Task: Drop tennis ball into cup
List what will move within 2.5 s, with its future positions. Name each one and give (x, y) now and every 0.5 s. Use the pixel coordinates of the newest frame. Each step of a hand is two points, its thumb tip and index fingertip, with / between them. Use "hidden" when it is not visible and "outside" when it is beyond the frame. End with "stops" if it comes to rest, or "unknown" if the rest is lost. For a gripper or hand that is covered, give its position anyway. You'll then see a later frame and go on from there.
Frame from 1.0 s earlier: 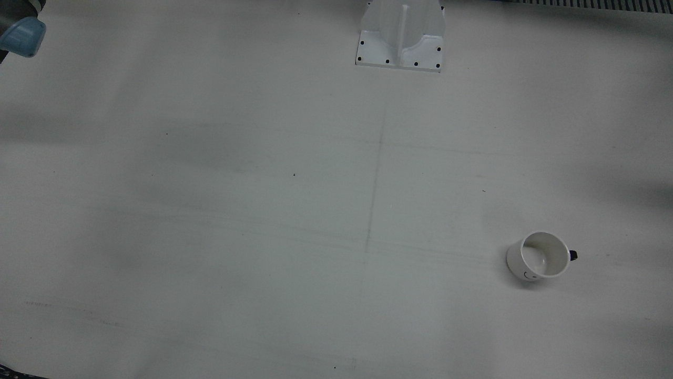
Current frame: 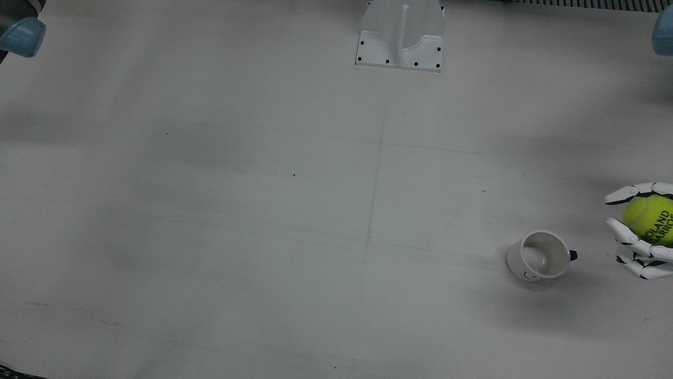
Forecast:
yellow tennis ball: (651, 221) (610, 217) (588, 221) (578, 231) (552, 249) (536, 261)
white and black robot hand: (606, 200)/(608, 220) (569, 197)/(567, 219) (555, 196)/(548, 228) (555, 196)/(544, 243) (565, 197)/(568, 278) (571, 198)/(583, 299)

